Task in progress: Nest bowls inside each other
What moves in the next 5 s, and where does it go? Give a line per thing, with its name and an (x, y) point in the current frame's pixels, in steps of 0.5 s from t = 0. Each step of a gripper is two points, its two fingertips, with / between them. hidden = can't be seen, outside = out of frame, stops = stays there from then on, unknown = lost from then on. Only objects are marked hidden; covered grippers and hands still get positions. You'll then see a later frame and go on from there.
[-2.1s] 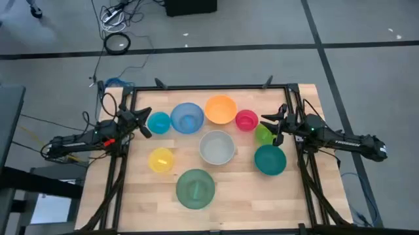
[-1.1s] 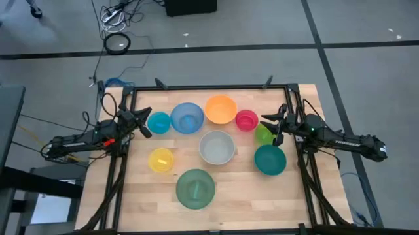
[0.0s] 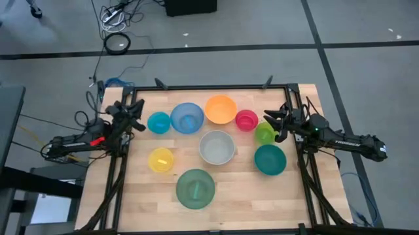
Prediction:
translucent green bowl: (195, 189) (195, 189) (195, 189) (195, 189) (195, 189) (195, 189) (195, 189) (193, 174) (190, 149) (187, 124) (187, 115)
robot's left gripper: (142, 99)/(143, 99) (139, 97)/(140, 97) (171, 110)/(172, 111) (174, 157)/(173, 159) (184, 162)/(184, 164) (188, 168)/(188, 174) (187, 169)/(188, 175) (191, 175)/(191, 176) (191, 122)/(192, 122) (182, 101)/(182, 102) (181, 102)/(182, 104)
robot's right gripper: (264, 115)/(265, 111) (263, 110)/(265, 106) (251, 106)/(253, 102) (249, 118)/(251, 114) (258, 132)/(261, 128) (259, 142)/(262, 136) (258, 147)/(261, 141) (258, 147)/(261, 141) (258, 144)/(261, 138) (258, 143)/(261, 137) (256, 141)/(259, 135)

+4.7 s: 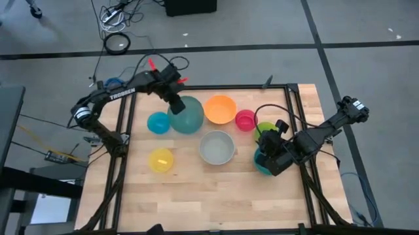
translucent green bowl: (186, 114) (187, 116) (187, 116) (187, 117) (188, 123) stops
orange bowl: (221, 109) (221, 109) (221, 109) (221, 109) (221, 109) (221, 109) (221, 109) (221, 109) (221, 109) (224, 105) (231, 97)
robot's left gripper: (181, 103)/(181, 103) (180, 101)/(182, 104) (182, 96)/(185, 99) (185, 95)/(188, 98) (186, 93)/(189, 96) (183, 110)/(185, 115) (173, 131)/(175, 136) (164, 135)/(167, 140) stops
robot's right gripper: (257, 141)/(260, 136) (255, 141)/(258, 135) (252, 135)/(255, 129) (252, 134)/(255, 129) (250, 134)/(252, 128) (230, 129)/(233, 124) (223, 117)/(225, 113) (224, 124)/(224, 119) (227, 123)/(227, 117) (226, 125)/(226, 120) (228, 113)/(228, 113)

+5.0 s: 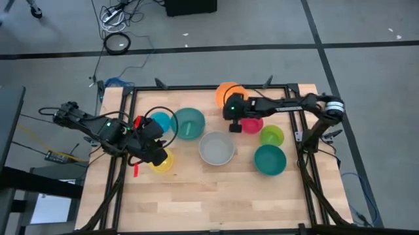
orange bowl: (231, 97) (209, 110) (191, 120) (191, 122) (191, 123) (191, 123) (191, 123) (191, 123) hidden hidden hidden
gray bowl: (217, 148) (217, 148) (217, 148) (217, 148) (217, 148) (218, 146) (210, 137) (197, 126) (192, 125) stops
robot's left gripper: (163, 136)/(166, 141) (164, 131)/(168, 136) (164, 135)/(167, 140) (163, 139)/(167, 144) (167, 145)/(170, 150) (165, 144)/(169, 149) stops
robot's right gripper: (228, 113)/(228, 113) (194, 129)/(194, 129) (191, 135)/(191, 132) (219, 138)/(219, 132) (227, 135)/(228, 128) (225, 137)/(227, 131) (222, 127)/(222, 127) (201, 107)/(201, 107) (200, 114)/(202, 111) (225, 119)/(228, 113) (267, 155)/(270, 149)

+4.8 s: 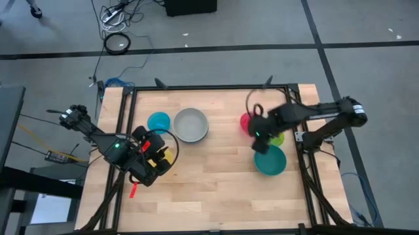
dark teal bowl: (270, 160) (270, 160) (271, 161) (272, 160) (272, 160) (272, 160) (265, 157) (230, 129) (205, 119) (193, 121) (192, 124)
robot's left gripper: (165, 142)/(168, 147) (164, 141)/(168, 146) (164, 141)/(168, 146) (164, 141)/(168, 146) (164, 141)/(168, 146) (164, 141)/(168, 146) (164, 140)/(168, 145) (165, 136)/(169, 141) (163, 132)/(167, 137) (160, 133)/(164, 138) (160, 134)/(164, 139)
robot's right gripper: (260, 139)/(263, 133) (264, 169)/(267, 163) (263, 174)/(265, 168) (263, 170)/(265, 164) (264, 168)/(266, 162) (262, 176)/(264, 170) (261, 175)/(261, 174) (225, 147)/(225, 147) (192, 130)/(192, 130) (193, 132)/(193, 126) (203, 132)/(204, 125)

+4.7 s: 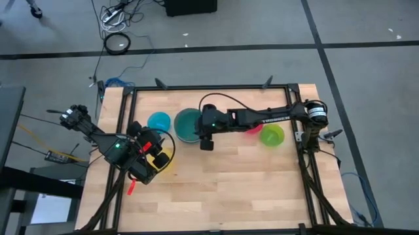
small pink bowl: (251, 123) (251, 123) (251, 123) (248, 123) (228, 122) (198, 122) (192, 123) stops
robot's left gripper: (160, 134)/(164, 139) (159, 136)/(163, 141) (159, 138)/(163, 143) (159, 138)/(163, 143) (160, 136)/(164, 141) (160, 136)/(164, 141) (160, 136)/(164, 141) (159, 138)/(163, 143) (159, 145)/(163, 150) stops
robot's right gripper: (193, 133)/(194, 126) (225, 129)/(226, 122) (245, 134)/(248, 127) (242, 130)/(243, 127) (220, 127)/(220, 127) (194, 133)/(194, 133) (190, 135)/(191, 130) (215, 138)/(216, 133) (258, 137)/(260, 132) (265, 146)/(268, 142) (264, 144)/(267, 141)

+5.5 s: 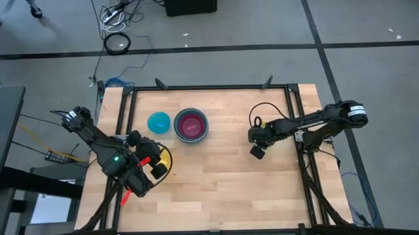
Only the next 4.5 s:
small lime green bowl: (266, 133) (224, 121) (210, 122) (198, 124) (191, 125) stops
small yellow bowl: (161, 160) (161, 160) (161, 160) (161, 160) (161, 160) (161, 160) (161, 159) (164, 155) (172, 149) (179, 144)
robot's left gripper: (160, 143)/(164, 148) (158, 146)/(162, 151) (154, 152)/(157, 157) (153, 155)/(155, 159) (150, 161)/(153, 165) (142, 160)/(146, 163) (151, 157)/(156, 160) (149, 157)/(154, 160) (154, 156)/(155, 157) (171, 130)/(171, 130)
robot's right gripper: (259, 144)/(259, 143) (220, 133)/(220, 133) (195, 131)/(195, 131) (194, 137)/(195, 132) (207, 137)/(208, 131) (223, 126)/(224, 120) (224, 129)/(225, 122) (224, 130)/(225, 124) (223, 130)/(225, 124) (229, 129)/(231, 123)

